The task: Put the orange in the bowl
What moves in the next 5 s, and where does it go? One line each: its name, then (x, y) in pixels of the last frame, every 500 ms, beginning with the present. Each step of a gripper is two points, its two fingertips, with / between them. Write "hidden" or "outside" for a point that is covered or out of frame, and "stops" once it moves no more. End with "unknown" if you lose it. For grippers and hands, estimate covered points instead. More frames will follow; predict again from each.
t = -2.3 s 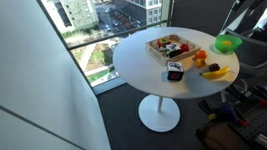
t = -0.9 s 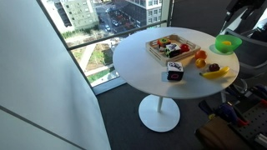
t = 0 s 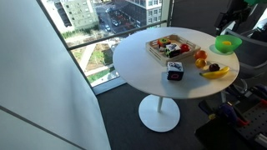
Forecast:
gripper: (234, 32)/(219, 35) (233, 37)/(218, 41) (230, 38)/(218, 44) (230, 38)/(219, 43) (230, 39)/(219, 43) (229, 46)/(218, 51) (225, 49)/(215, 54) (220, 50)/(210, 54) (216, 50)/(206, 54) (214, 49)/(204, 53) (211, 49)/(201, 53)

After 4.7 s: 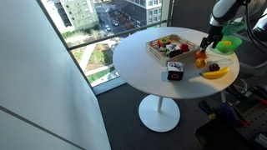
orange: (201, 55) (201, 55) (201, 55) (201, 55) (201, 55) (202, 55) (204, 53) (209, 50) (216, 45) (222, 40) (228, 37)
gripper: (213, 48)/(203, 53) (210, 49)/(200, 53) (207, 50)/(198, 54) (206, 51)/(197, 55) (206, 52)/(197, 56) (205, 53)/(197, 56) (207, 51)/(199, 55) (213, 48)/(205, 51) (221, 43)/(212, 46) (227, 39)/(217, 41) (234, 36)/(223, 38)

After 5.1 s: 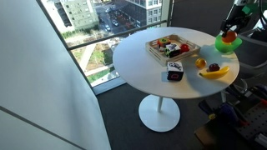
orange: (229, 37) (233, 37) (233, 38) (232, 39) (229, 42) (229, 43) stops
gripper: (235, 35)/(224, 37) (239, 35)/(227, 37) (240, 36)/(228, 38) (239, 37)/(227, 39) (240, 38)/(225, 40) (237, 38)/(223, 40) (233, 36)/(219, 38) (230, 35)/(217, 37) (230, 33)/(216, 36) (233, 32)/(219, 35) (235, 28)/(221, 31)

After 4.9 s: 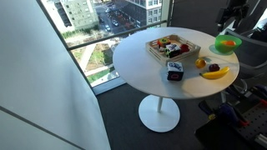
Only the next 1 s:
gripper: (235, 28)/(221, 31) (236, 22)/(222, 25) (237, 19)/(222, 22)

